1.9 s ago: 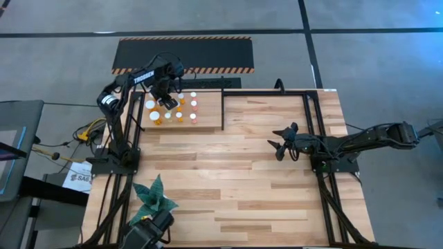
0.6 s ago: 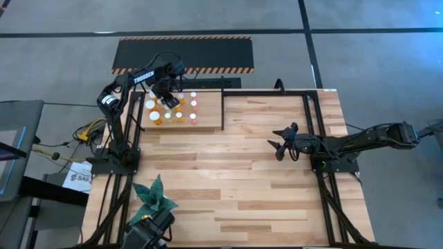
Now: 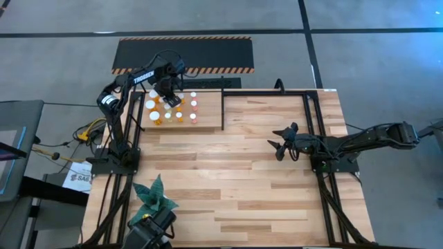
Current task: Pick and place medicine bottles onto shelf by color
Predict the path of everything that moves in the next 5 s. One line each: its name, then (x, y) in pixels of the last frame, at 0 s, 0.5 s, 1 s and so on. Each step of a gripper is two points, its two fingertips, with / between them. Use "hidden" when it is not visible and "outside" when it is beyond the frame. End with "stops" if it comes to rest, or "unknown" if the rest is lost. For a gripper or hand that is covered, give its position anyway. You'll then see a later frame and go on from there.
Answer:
robot's left gripper: (163, 99)/(166, 102) (165, 98)/(168, 101) (164, 95)/(168, 100) (161, 95)/(165, 100) (161, 98)/(165, 102) (160, 99)/(163, 103) (166, 96)/(168, 99) (165, 96)/(168, 99) (166, 95)/(170, 99) (167, 90)/(172, 95) (162, 83)/(168, 87)

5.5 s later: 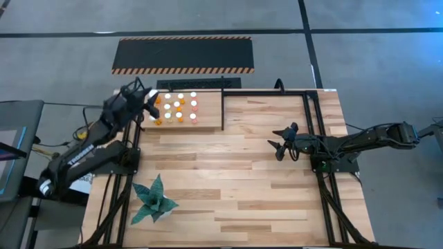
robot's left gripper: (153, 88)/(159, 92) (150, 95)/(156, 100) (150, 99)/(156, 104) (152, 100)/(157, 104) (152, 102)/(158, 107) stops
robot's right gripper: (267, 141)/(273, 132) (267, 141)/(273, 132) (267, 141)/(273, 132) (267, 141)/(273, 132) (267, 141)/(273, 132) (270, 136)/(276, 128) (279, 127)/(283, 119) (287, 112)/(294, 107) (300, 100)/(309, 98) stops

